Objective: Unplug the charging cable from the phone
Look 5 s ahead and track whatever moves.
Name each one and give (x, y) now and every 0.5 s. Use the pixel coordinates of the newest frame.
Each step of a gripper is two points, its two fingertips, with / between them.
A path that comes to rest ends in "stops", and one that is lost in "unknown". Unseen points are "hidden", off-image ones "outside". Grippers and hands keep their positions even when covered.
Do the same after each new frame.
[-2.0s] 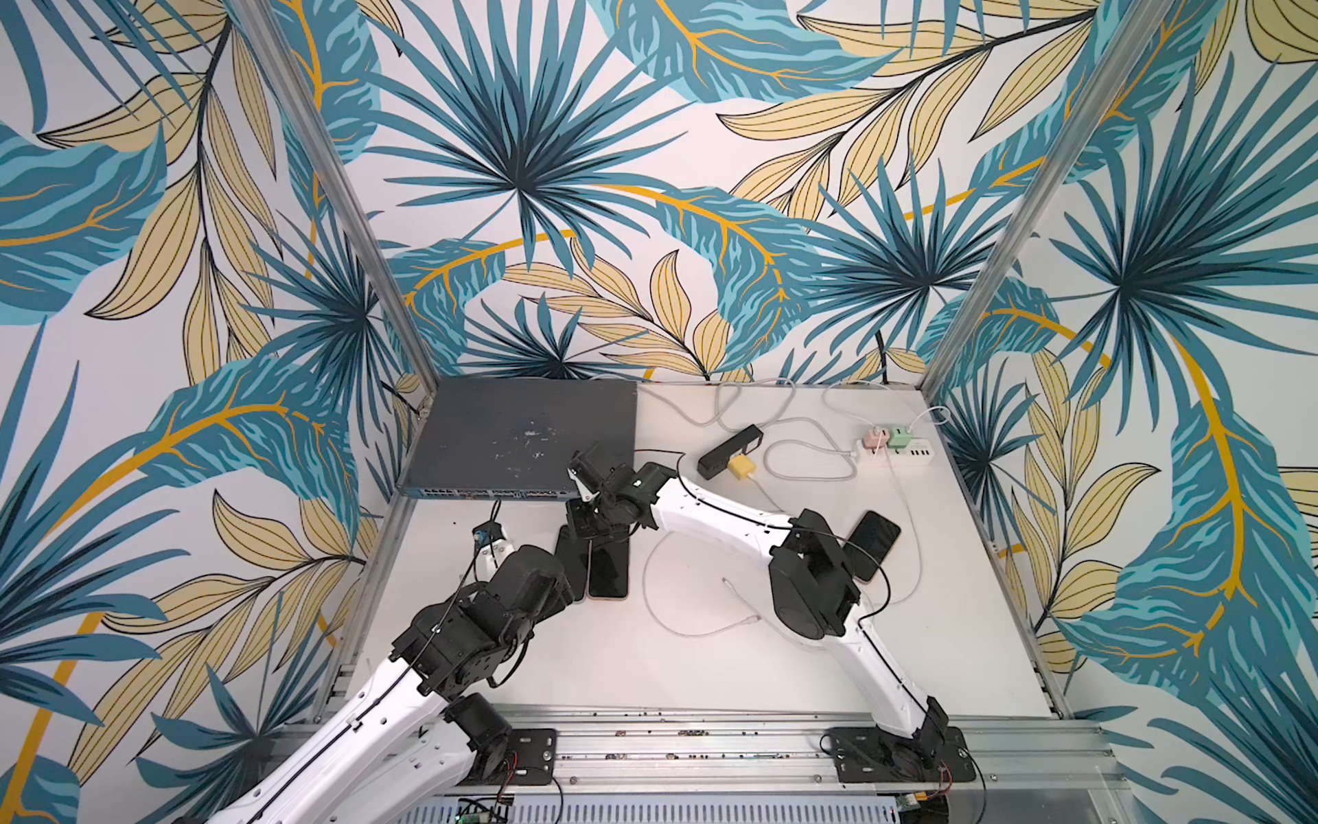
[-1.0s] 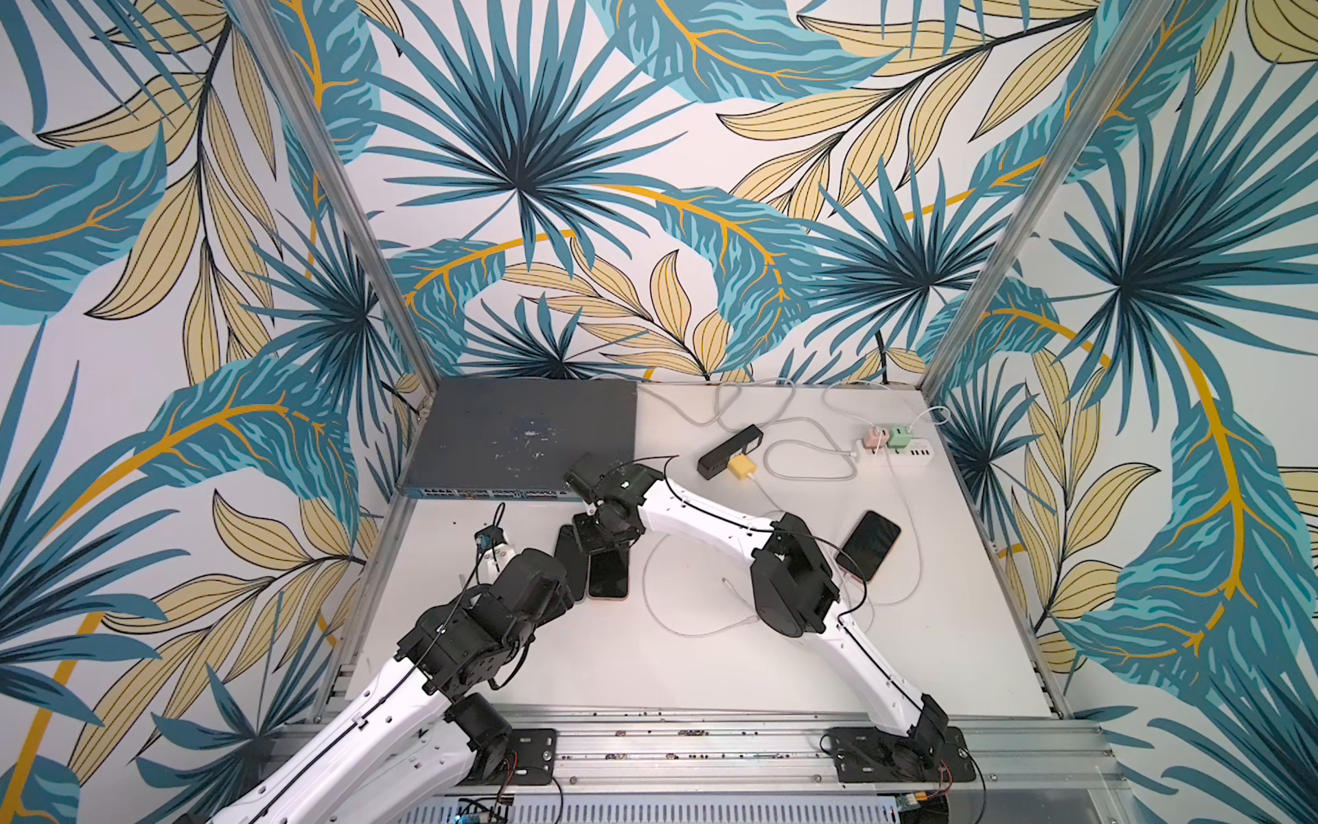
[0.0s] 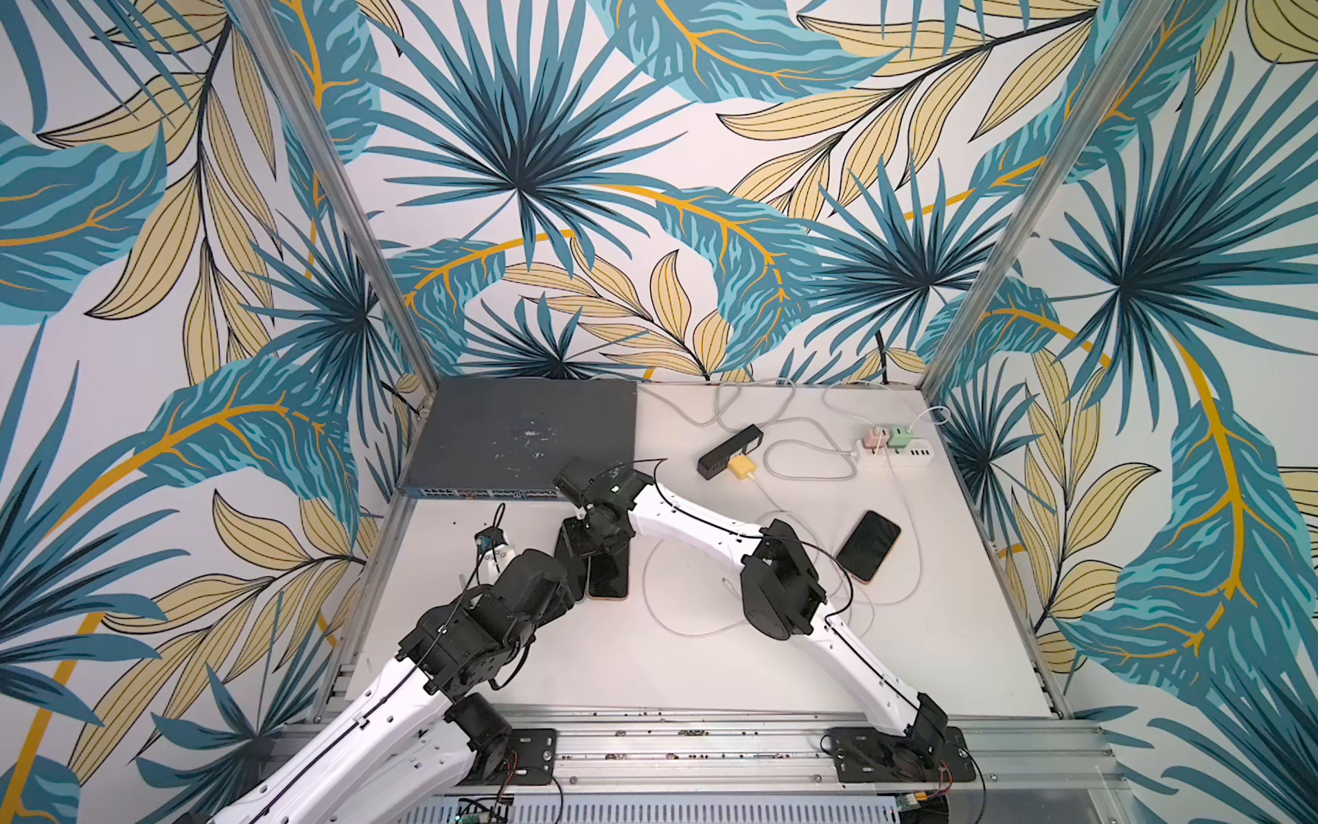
robot's left gripper: (522, 597)/(561, 577) (525, 599)/(563, 579) (529, 601)/(567, 581) (542, 596)/(581, 579) (623, 569)/(663, 566) (675, 567)/(716, 571) (678, 565)/(719, 570) (669, 575)/(708, 579) (664, 579)/(703, 582) stops
robot's right gripper: (580, 548)/(582, 548) (586, 548)/(588, 547) (587, 539)/(589, 539) (631, 534)/(653, 529) (735, 542)/(784, 552) (822, 520)/(862, 558) (871, 536)/(910, 582) (860, 531)/(899, 572) (853, 525)/(893, 561) stops

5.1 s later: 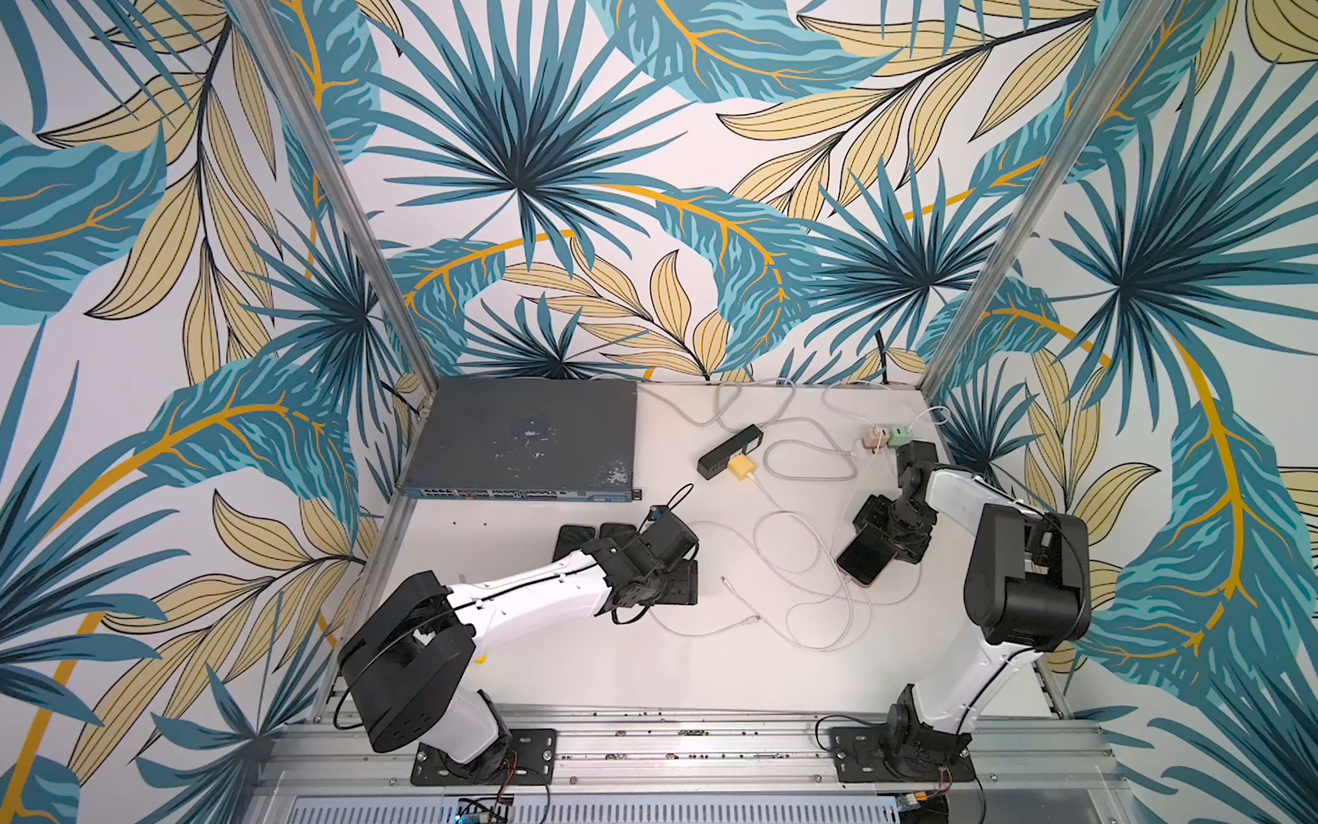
robot's left gripper: (657, 584)/(695, 584) (654, 585)/(693, 585) (660, 580)/(698, 579) (660, 581)/(698, 581) (661, 582)/(699, 581) (657, 586)/(695, 586) (656, 586)/(694, 585) (658, 586)/(696, 586) (693, 568)/(731, 571) (779, 563)/(817, 572) (796, 590)/(835, 603)

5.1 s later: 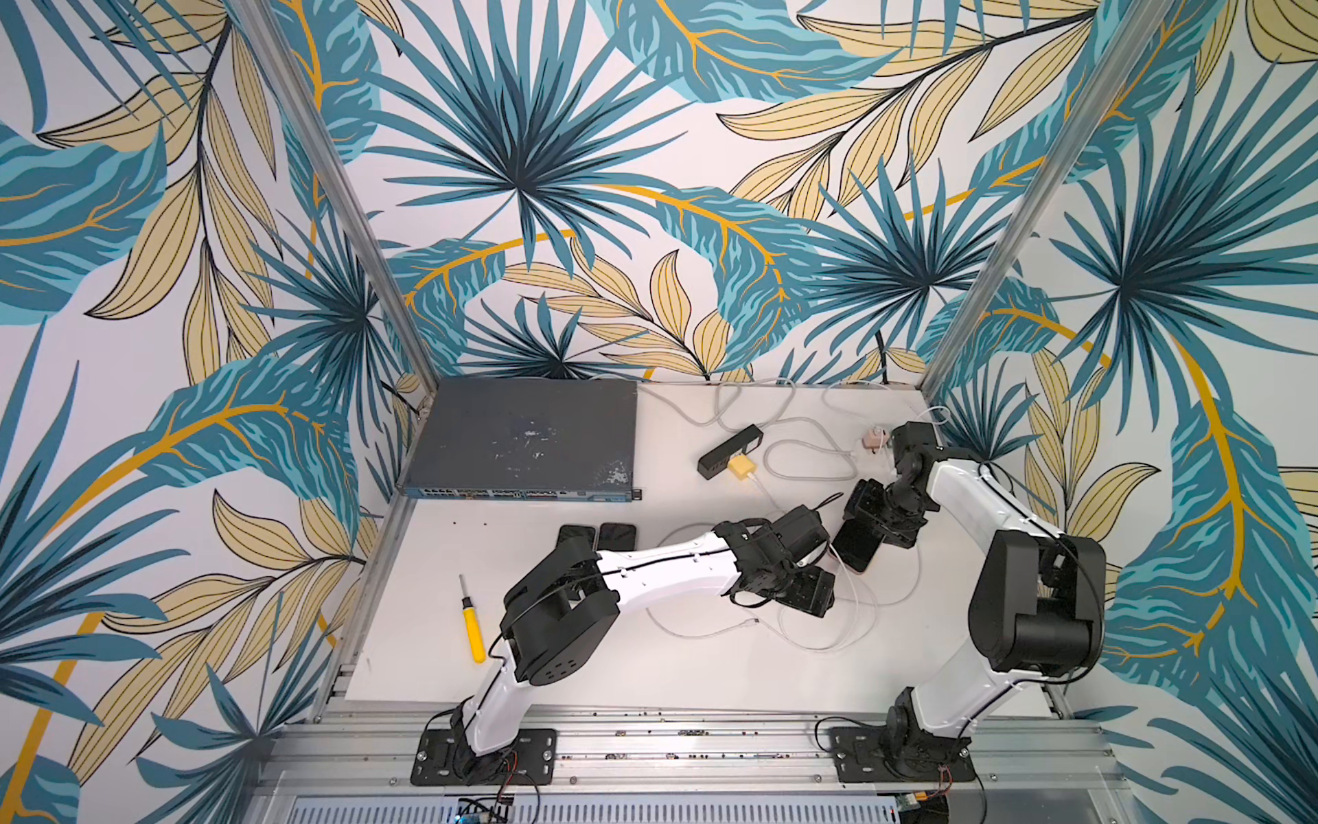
black phone: (861, 536) (853, 536) (850, 536) (849, 536) (849, 534) (849, 525) (853, 523) (839, 515) (826, 507) (752, 512) (758, 511)
robot's left gripper: (793, 590)/(833, 603) (796, 582)/(834, 595) (803, 576)/(833, 586) (809, 583)/(832, 590) (822, 585)/(824, 586) (817, 587)/(819, 588) (802, 596)/(804, 596) (775, 582)/(801, 589) (732, 563)/(763, 569) (630, 570)/(661, 566) (629, 609)/(652, 608)
robot's right gripper: (845, 517)/(882, 540) (838, 518)/(874, 541) (834, 517)/(870, 540) (832, 517)/(868, 540) (831, 515)/(867, 538) (832, 505)/(868, 528) (839, 504)/(876, 526) (848, 505)/(884, 528) (809, 488)/(848, 505) (729, 496)/(768, 504) (733, 497)/(773, 505)

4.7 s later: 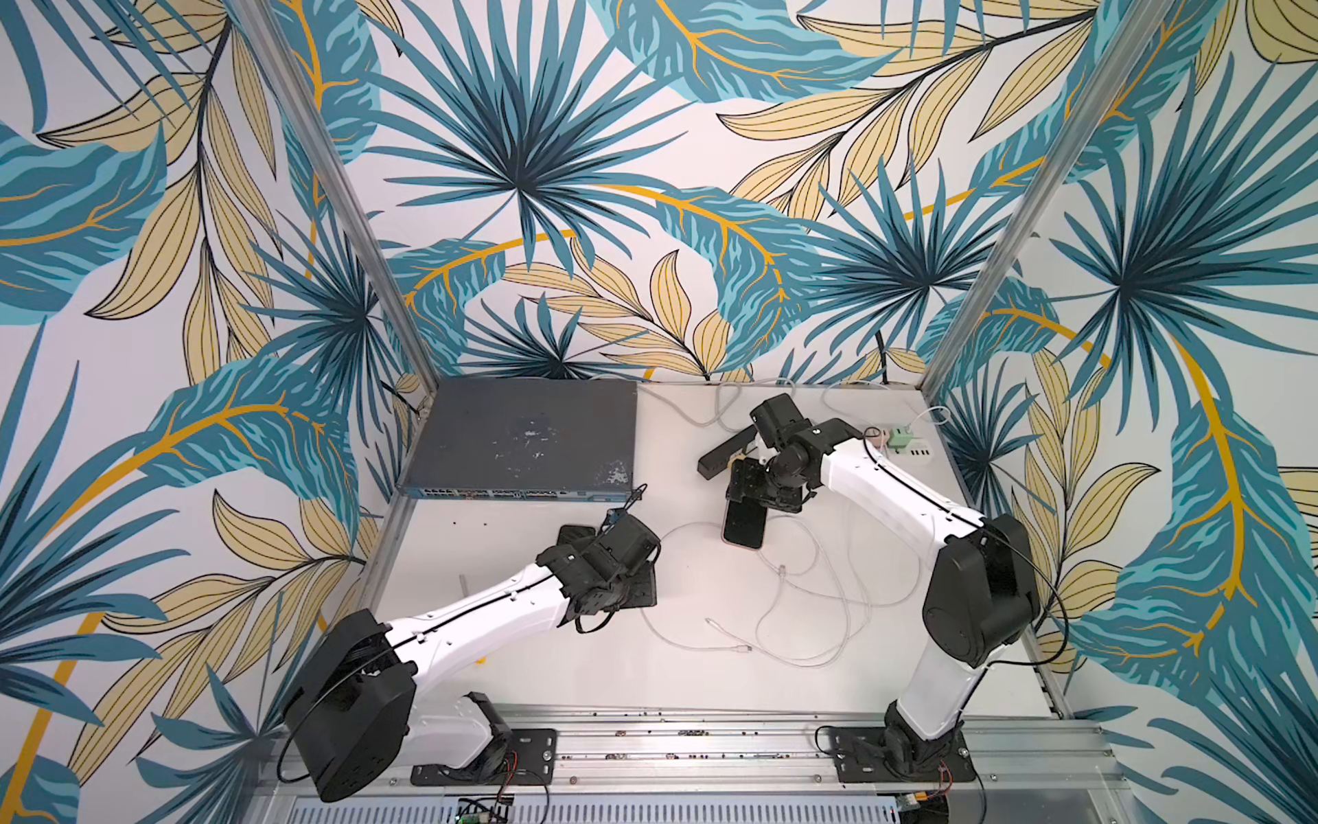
black phone: (745, 513) (766, 510) (789, 509) (811, 507) stops
robot's left gripper: (625, 589)/(654, 586) (629, 615)/(650, 614) (653, 610)/(655, 610) (745, 609)/(746, 610) (695, 584)/(716, 585) (664, 540)/(689, 541) (659, 542)/(681, 543) (669, 541)/(678, 541) (709, 559)/(710, 560) (670, 540)/(686, 541) (650, 543)/(671, 544)
robot's right gripper: (728, 495)/(767, 504) (742, 494)/(782, 504) (769, 492)/(809, 505) (803, 481)/(842, 497) stops

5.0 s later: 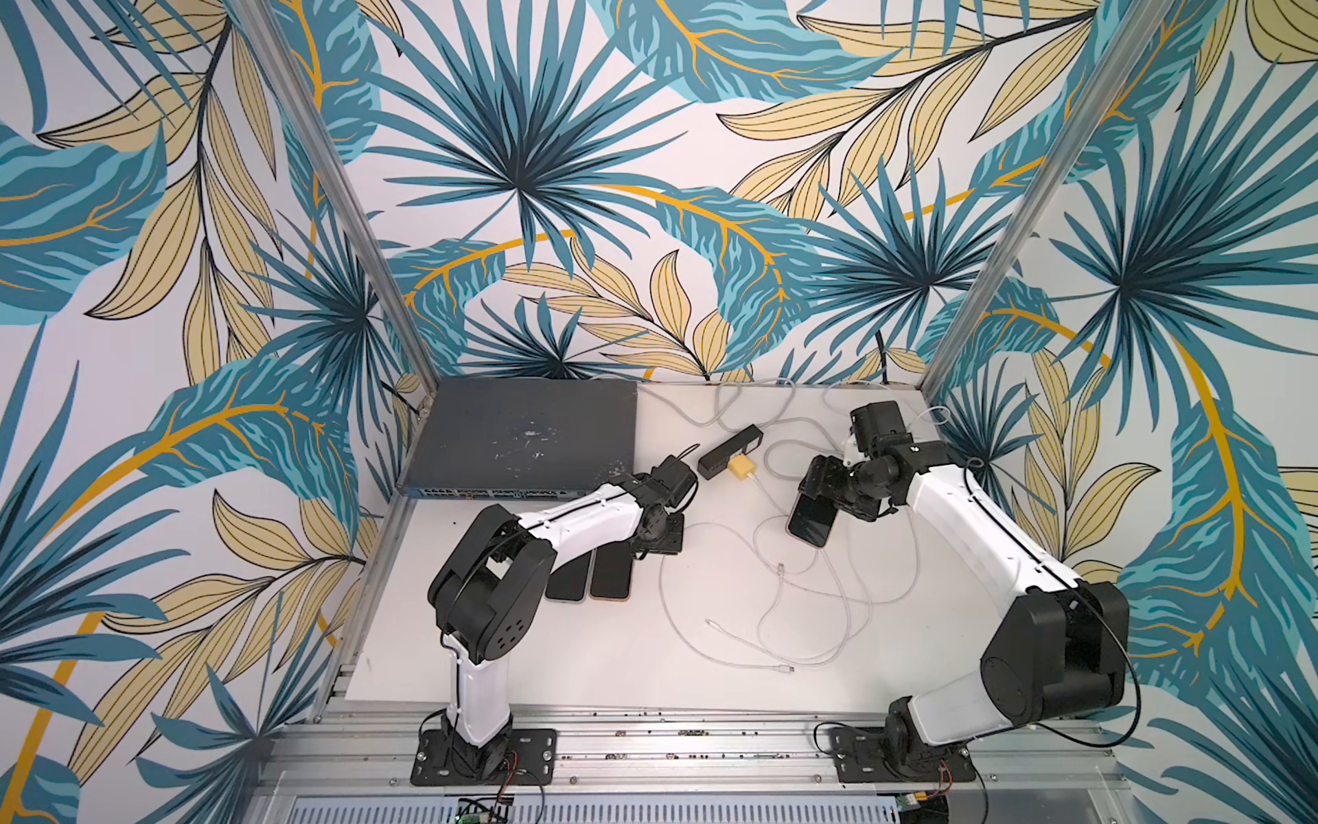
black phone: (816, 511) (816, 511) (816, 511) (816, 513) (815, 512) (814, 506) (769, 511) (694, 536) (669, 546) stops
white charging cable: (756, 577) (756, 577) (758, 579) (777, 584) (794, 589) stops
robot's left gripper: (650, 543)/(671, 544) (661, 544)/(677, 546) (675, 547)/(676, 547) (716, 544)/(717, 544) (739, 543)/(754, 545) (720, 538)/(746, 541) (665, 525)/(695, 525) (599, 546)/(630, 541) (586, 554)/(619, 547) stops
robot's right gripper: (801, 488)/(839, 504) (801, 487)/(839, 504) (801, 488)/(839, 504) (801, 489)/(838, 506) (801, 488)/(839, 506) (801, 483)/(839, 501) (759, 484)/(798, 497) (668, 527)/(705, 533) (640, 538)/(677, 544) stops

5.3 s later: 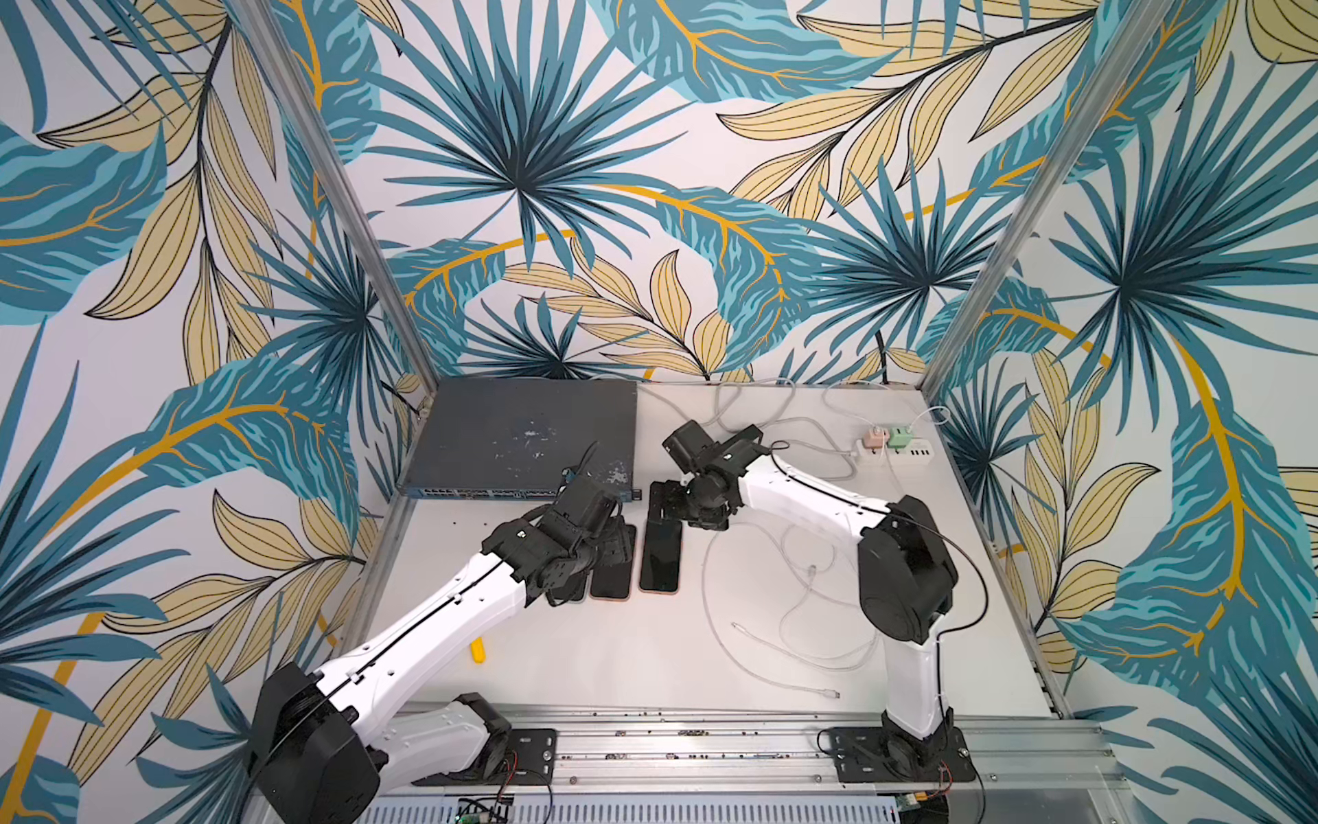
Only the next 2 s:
robot's left gripper: (589, 546)/(625, 537) (574, 481)/(631, 473) (477, 497)/(533, 489) (475, 501)/(529, 495) (497, 492)/(549, 494)
robot's right gripper: (650, 516)/(697, 522) (752, 435)/(803, 443) (857, 445)/(914, 462) (883, 481)/(940, 500) (880, 495)/(936, 510)

